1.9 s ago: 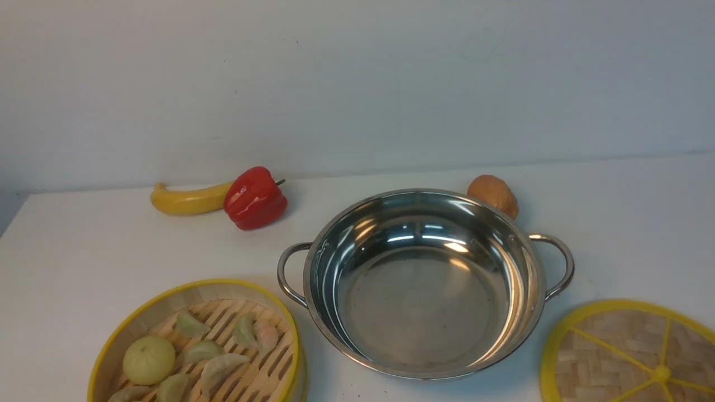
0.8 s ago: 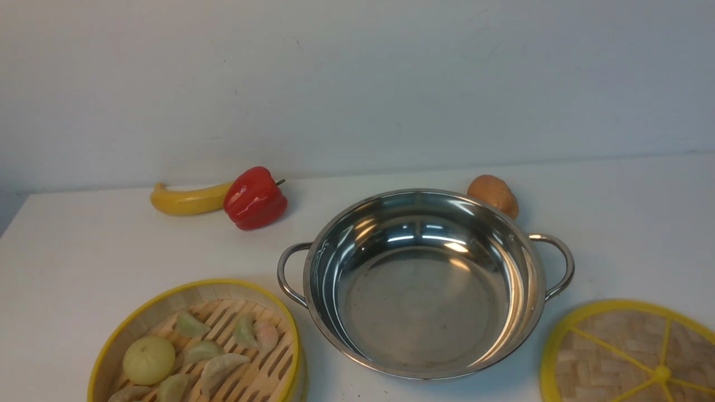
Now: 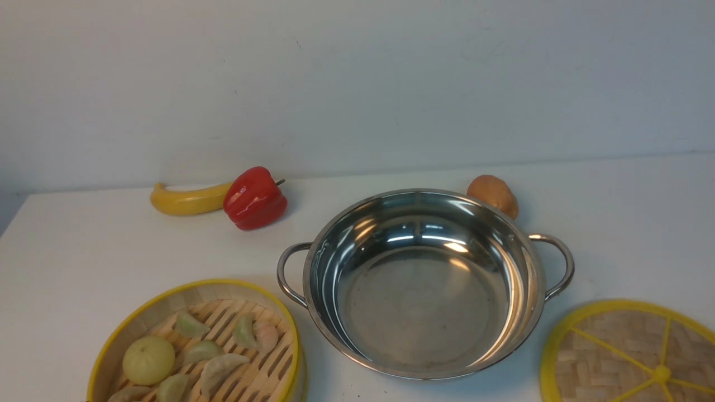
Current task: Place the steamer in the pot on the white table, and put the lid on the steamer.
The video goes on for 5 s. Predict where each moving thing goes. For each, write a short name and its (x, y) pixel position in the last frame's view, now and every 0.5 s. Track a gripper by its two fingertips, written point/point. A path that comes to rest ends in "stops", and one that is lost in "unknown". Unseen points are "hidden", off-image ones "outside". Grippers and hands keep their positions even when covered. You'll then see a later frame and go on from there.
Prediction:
bamboo steamer with dumplings: (198, 364) (198, 364) (198, 364) (198, 364) (198, 364) (198, 364) (198, 364) (198, 364) (188, 361) (164, 352) (141, 344)
robot's left gripper: outside outside/(4, 355) (31, 249)/(57, 237) outside/(11, 328) (79, 347)/(102, 340) (92, 350)/(113, 343) (100, 372)/(122, 369) (99, 364)/(121, 361) (109, 374)/(131, 370) (120, 376)/(124, 376) (76, 386)/(80, 385)

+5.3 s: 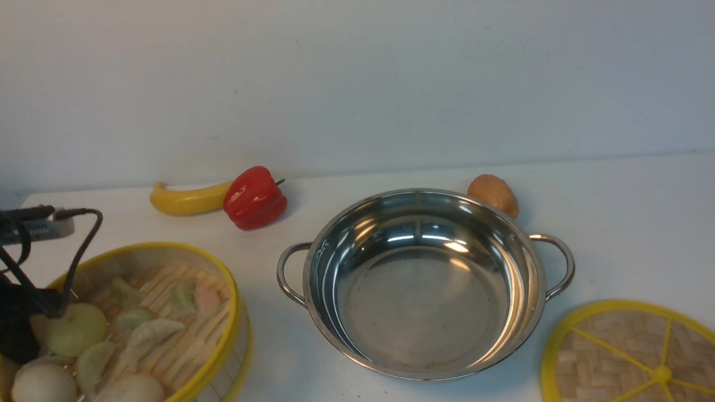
bamboo steamer with dumplings: (126, 338) (255, 248) (384, 225) (419, 247) (425, 266) (425, 276) (424, 282) stops
robot's left gripper: (45, 348)/(49, 347) (158, 215)/(162, 215) (340, 179)/(343, 179) (362, 210)/(366, 211) (365, 228)/(368, 229) (363, 243)/(367, 244) (365, 250)/(368, 251) (361, 245)/(380, 252) (321, 177)/(348, 190) (254, 33)/(254, 33) outside

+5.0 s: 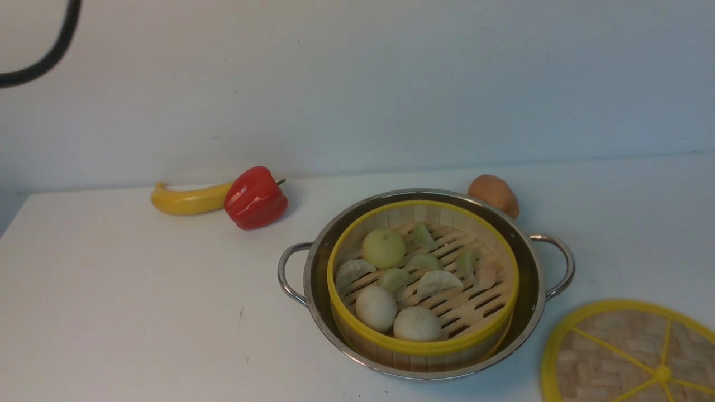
robot's left gripper: outside outside outside (30, 334)/(32, 335) (52, 371)/(55, 372) stops
robot's right gripper: outside outside (700, 274)/outside (655, 308)/(682, 303) (655, 342)/(681, 338) (649, 360)/(674, 355) (648, 357)/(674, 355) (646, 362)/(671, 359) (645, 369)/(669, 367) stops

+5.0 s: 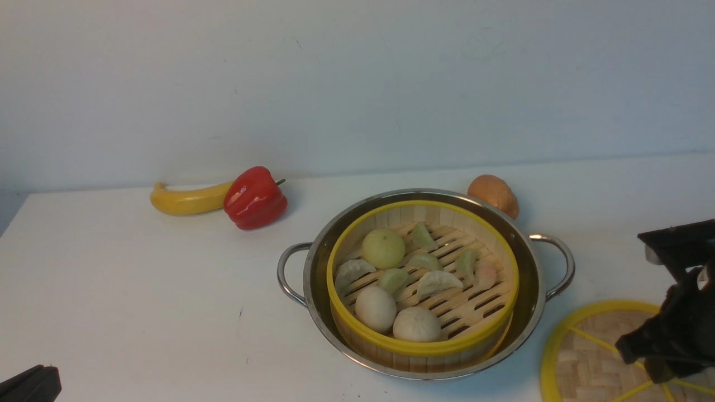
yellow-rimmed woven lid: (655, 379) (655, 379) (655, 379) (655, 379) (655, 379) (667, 366) (667, 337) (641, 287) (493, 248) (433, 245) (428, 238)
robot's right gripper: (650, 370)/(672, 367) (649, 369)/(671, 367) (649, 369)/(672, 367) (647, 379)/(670, 377) (650, 378)/(666, 377) (660, 370)/(675, 368) (688, 327)/(704, 324) (643, 253)/(659, 252) (464, 200)/(476, 197) (430, 225)/(441, 222) (404, 215)/(415, 212)

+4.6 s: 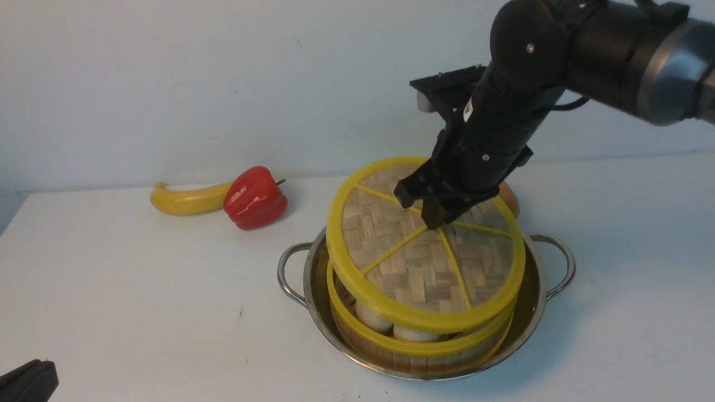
yellow-rimmed woven lid: (426, 245) (428, 236) (431, 228) (430, 242) (429, 257) (428, 267) stops
robot's right gripper: (420, 213)/(432, 210) (403, 212)/(415, 209) (424, 193)/(437, 190) (440, 222)/(452, 217) (437, 240)/(448, 236) (414, 234)/(425, 230) (412, 239)/(423, 234) (408, 242)/(419, 237) stops

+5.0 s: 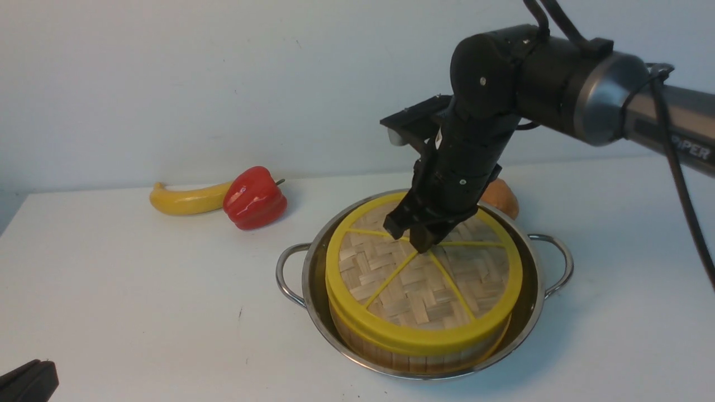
yellow-rimmed woven lid: (425, 271) (419, 270) (413, 271) stops
robot's right gripper: (406, 239)/(416, 234) (402, 236)/(412, 232) (396, 238)/(406, 234) (393, 239)/(403, 234) (390, 239)/(404, 233) (361, 214)/(396, 200) (423, 47)/(439, 40) (662, 48)/(662, 48) (640, 213)/(641, 212) (634, 209)/(639, 207) (704, 179)/(714, 177)

